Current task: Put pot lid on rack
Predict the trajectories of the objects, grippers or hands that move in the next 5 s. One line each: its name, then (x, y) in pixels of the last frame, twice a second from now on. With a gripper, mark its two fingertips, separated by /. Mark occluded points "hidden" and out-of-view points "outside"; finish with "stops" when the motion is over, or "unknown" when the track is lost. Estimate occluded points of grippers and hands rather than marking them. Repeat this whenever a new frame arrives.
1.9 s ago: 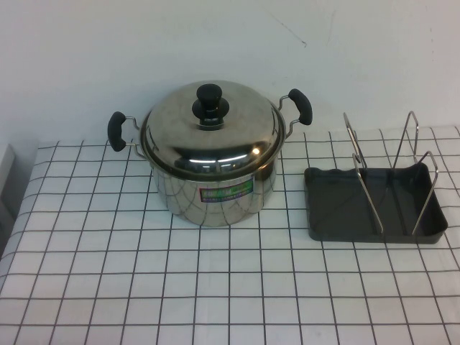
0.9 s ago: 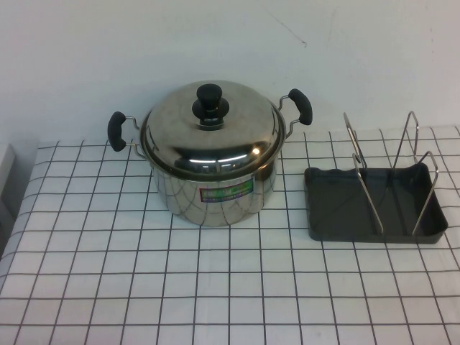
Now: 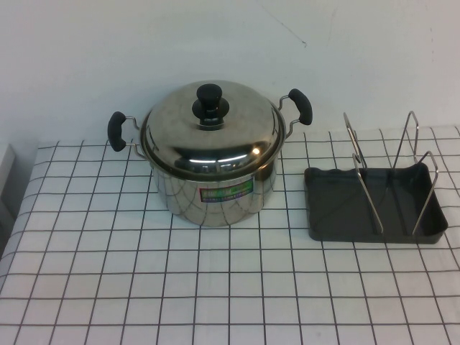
steel pot lid with black knob: (211, 127) (211, 127) (211, 127) (211, 127) (211, 127) (211, 127) (212, 128) (214, 121) (245, 90) (317, 59) (397, 125)
robot's left gripper: outside outside (4, 248)/(4, 248) (87, 108)/(87, 108) (171, 80)/(192, 93) (179, 75)/(214, 93) (204, 84)/(236, 103) (208, 92)/(227, 102) (210, 33)/(230, 46) outside (397, 28)/(420, 45)

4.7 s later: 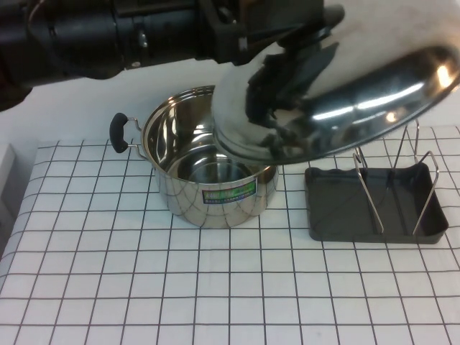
steel pot lid with black knob: (345, 63) (431, 167) (456, 201) (459, 223) (444, 88) (379, 98) (381, 110) (377, 133) (386, 149) (397, 149) (397, 149)
robot's left gripper: outside (440, 41)/outside outside (441, 78)/outside (247, 199)/(248, 200) (139, 301)/(139, 301) outside outside outside outside outside
robot's right gripper: outside outside outside outside outside (368, 99)/(368, 99) (363, 108)/(363, 108) (354, 127)/(355, 127) (351, 130)/(367, 131) (377, 133)/(394, 137) (434, 135)/(445, 145)

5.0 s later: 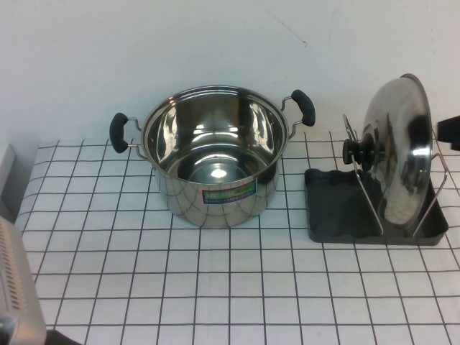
robot's left gripper: outside (46, 319)/(46, 319) (21, 268)/(21, 268) (46, 316)/(46, 316) (49, 311)/(49, 311) (30, 313)/(30, 313) outside outside stops
robot's right gripper: (434, 135)/(445, 145) outside outside outside outside outside outside outside outside outside outside

